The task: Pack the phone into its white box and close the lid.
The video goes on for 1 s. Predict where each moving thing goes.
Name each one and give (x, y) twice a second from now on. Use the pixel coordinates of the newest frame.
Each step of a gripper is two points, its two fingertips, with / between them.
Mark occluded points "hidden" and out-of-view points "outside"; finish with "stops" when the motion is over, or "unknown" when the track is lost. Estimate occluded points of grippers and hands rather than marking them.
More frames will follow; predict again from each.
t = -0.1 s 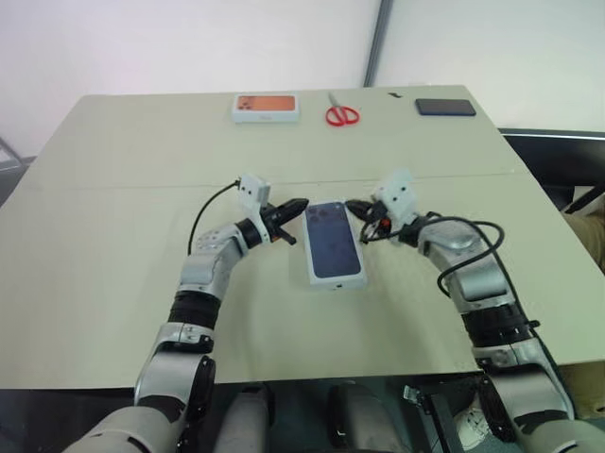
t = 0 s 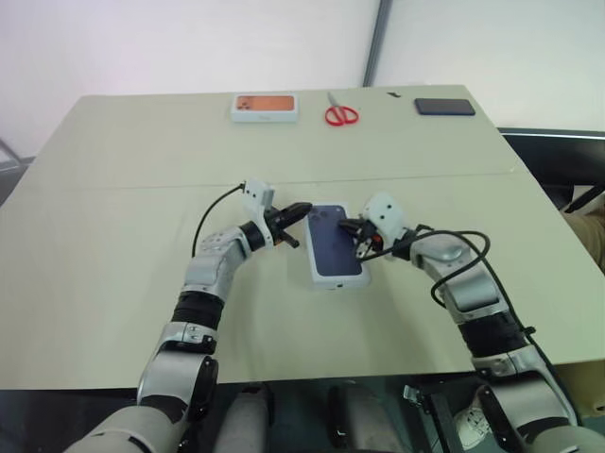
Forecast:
left gripper: (312, 205)/(306, 208) (308, 225)/(302, 227) (277, 217)/(257, 202)
right gripper: (337, 223)/(343, 225) (333, 243)/(339, 243) (332, 243)/(345, 213)

